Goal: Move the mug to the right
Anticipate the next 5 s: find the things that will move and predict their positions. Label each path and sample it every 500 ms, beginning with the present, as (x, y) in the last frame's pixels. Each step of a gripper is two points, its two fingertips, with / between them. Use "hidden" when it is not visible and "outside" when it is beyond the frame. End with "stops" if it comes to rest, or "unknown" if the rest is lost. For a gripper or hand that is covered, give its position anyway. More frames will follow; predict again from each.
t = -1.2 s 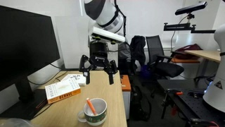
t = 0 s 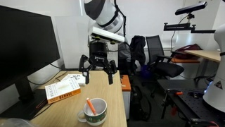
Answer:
green and white mug: (94, 112) (94, 112) (94, 112) (94, 112) (94, 112) (93, 112) (92, 112) (90, 102) (94, 93) (97, 88) (97, 88)
orange marker: (92, 107) (92, 107) (92, 107) (92, 107) (92, 108) (90, 108) (89, 108) (88, 98) (96, 89) (98, 85) (99, 84)
gripper: (110, 85)/(88, 84) (98, 96)/(80, 95) (105, 100)/(89, 101) (107, 101)/(92, 101) (110, 105)/(94, 106) (110, 110)/(101, 111) (105, 110)/(103, 110) (101, 102)/(100, 102) (103, 93)/(102, 93) (105, 90)/(104, 90) (105, 89)/(104, 88)

